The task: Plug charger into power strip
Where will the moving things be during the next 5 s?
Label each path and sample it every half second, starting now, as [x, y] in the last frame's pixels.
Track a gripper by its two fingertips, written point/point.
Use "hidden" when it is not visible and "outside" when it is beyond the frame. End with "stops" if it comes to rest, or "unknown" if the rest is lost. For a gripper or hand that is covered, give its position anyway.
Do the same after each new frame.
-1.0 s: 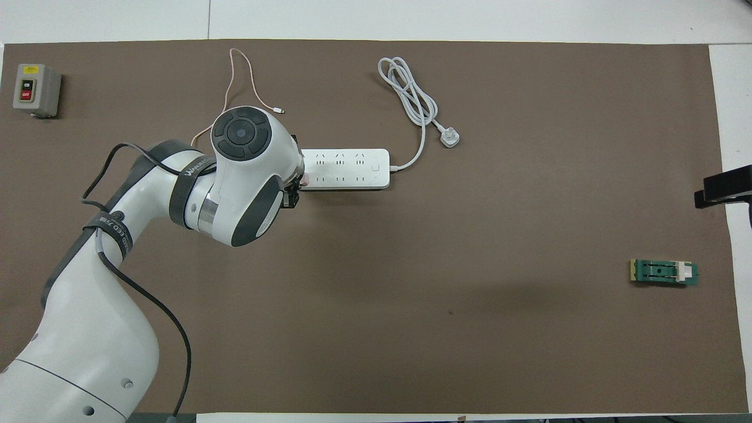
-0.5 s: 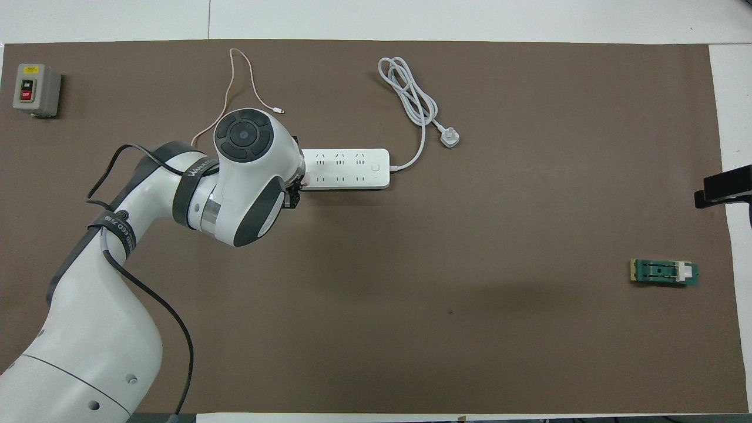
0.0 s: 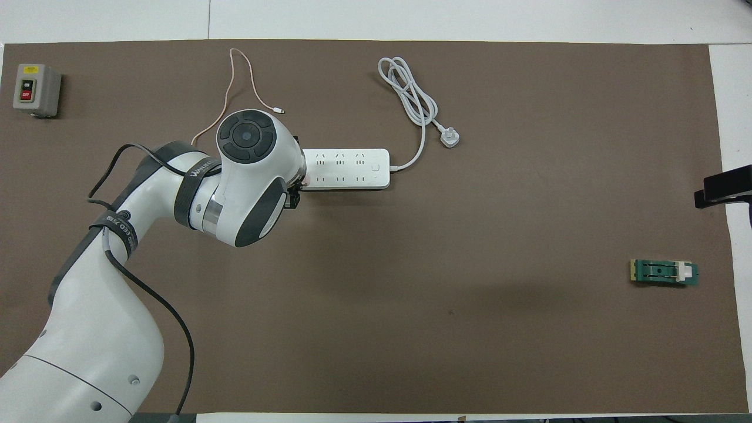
robot's left gripper: [298, 172]/[297, 186] [299, 171]/[299, 189] [296, 150]/[294, 190] [262, 140]/[255, 183] [196, 120]/[175, 162] [132, 125]/[94, 159] [102, 133]/[55, 153] [96, 126]/[38, 138] [96, 132]/[37, 143] [93, 166]/[30, 174] [97, 180]/[31, 186]

